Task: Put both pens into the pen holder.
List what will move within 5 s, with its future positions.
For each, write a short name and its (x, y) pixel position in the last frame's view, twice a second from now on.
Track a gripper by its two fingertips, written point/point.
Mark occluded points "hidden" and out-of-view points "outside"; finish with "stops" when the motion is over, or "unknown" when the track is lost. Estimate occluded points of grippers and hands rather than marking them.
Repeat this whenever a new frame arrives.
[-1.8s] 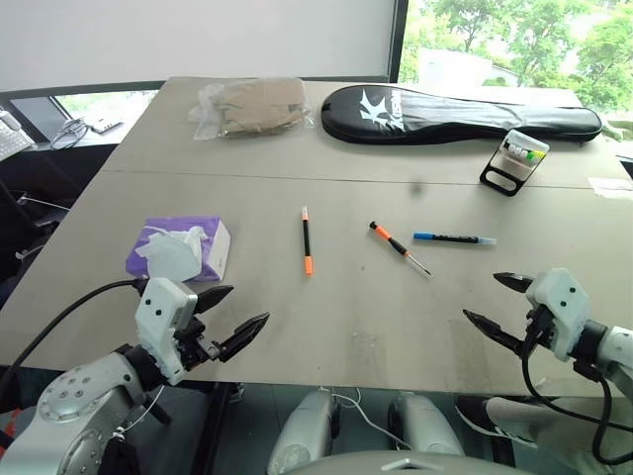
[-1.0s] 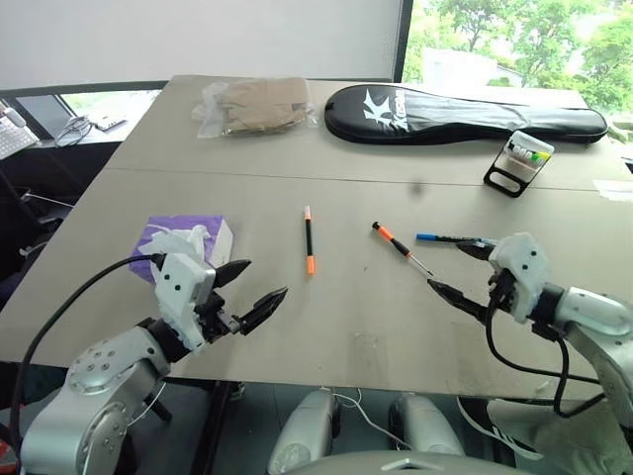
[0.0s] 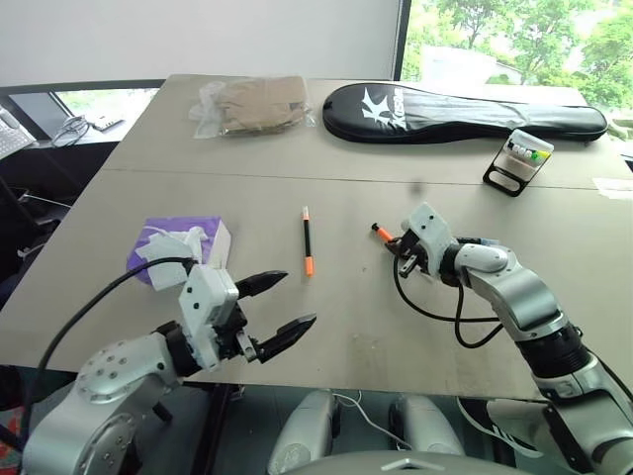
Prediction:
orange and black screwdriver: (400, 248) (409, 240) (419, 232) (477, 214) hidden hidden hidden hidden hidden (605, 255) hidden
black pen with blue cap: (456, 239) (455, 246) (454, 252) (456, 255) (455, 254) (454, 254) (453, 253) (454, 261) (454, 261) (447, 268) (418, 212)
left gripper: (289, 273)/(316, 316) (289, 273)/(317, 316) (290, 272)/(318, 317) (295, 269)/(323, 312) (300, 266)/(327, 309) (305, 263)/(331, 305) (306, 267)/(331, 311) (308, 272)/(334, 315) (313, 274)/(340, 316) (315, 278)/(340, 320) (305, 281)/(333, 322)
right gripper: (392, 239)/(386, 245) (403, 234)/(398, 240) (415, 229)/(410, 234) (470, 214)/(465, 222) (466, 218)/(456, 234) (463, 223)/(448, 246) (444, 213)/(435, 238) (445, 218)/(434, 240) (455, 242)/(442, 260) (431, 252)/(422, 261) (406, 191)/(401, 196)

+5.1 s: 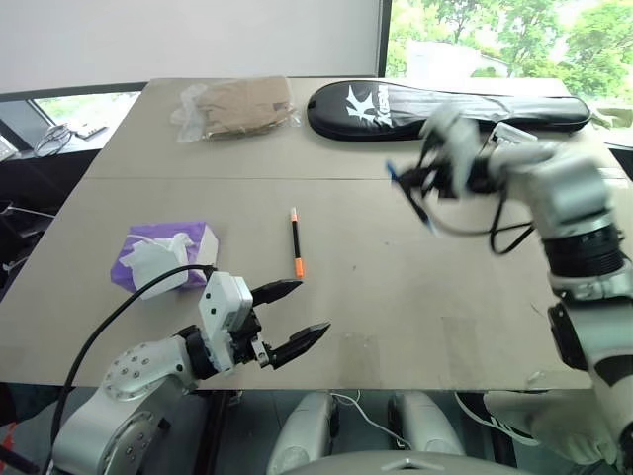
black pen with blue cap: (411, 198) (472, 119) (500, 84) (500, 99) (500, 115) hidden (494, 148) stops
black pen with orange cap: (296, 242) (293, 245) (291, 246) (291, 246) (290, 246) (292, 245) (297, 242) (303, 242) (309, 244) (354, 241) (364, 239)
left gripper: (303, 282)/(331, 323) (307, 264)/(335, 307) (309, 249)/(339, 292) (310, 225)/(343, 266) (310, 200)/(347, 241) (307, 201)/(339, 234) (298, 229)/(315, 241) (300, 242)/(308, 246) (312, 245)/(310, 250) (348, 245)/(349, 252) (357, 243)/(358, 250)
right gripper: (402, 175)/(398, 180) (470, 96)/(460, 99) (506, 56)/(490, 61) (514, 63)/(492, 71) (522, 70)/(493, 82) (519, 98)/(477, 121) (472, 171)/(446, 206) (442, 209)/(422, 246) (423, 216)/(402, 246) (369, 216)/(362, 231) (367, 218)/(360, 225)

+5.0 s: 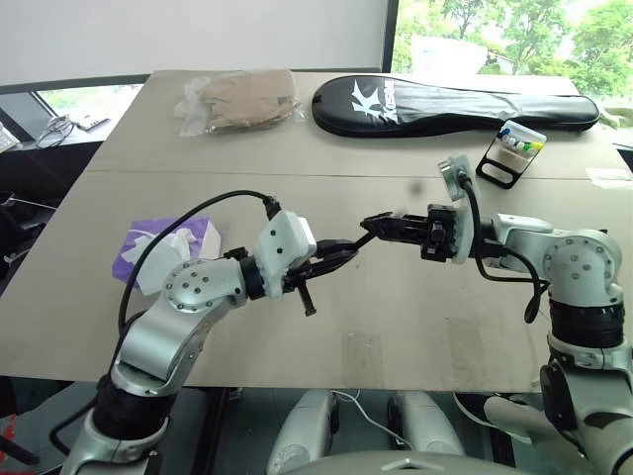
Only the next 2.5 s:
black pen with orange cap: (364, 239) (497, 114) (544, 103) (540, 119) (521, 138) (508, 147)
left gripper: (357, 243)/(358, 250) (331, 192)/(349, 215) (334, 184)/(354, 210) (338, 185)/(359, 212) (338, 187)/(359, 213) (325, 193)/(353, 222)
right gripper: (367, 218)/(360, 225) (499, 95)/(499, 108) (539, 87)/(541, 108) (534, 102)/(537, 130) (508, 118)/(518, 145) (491, 170)/(463, 199)

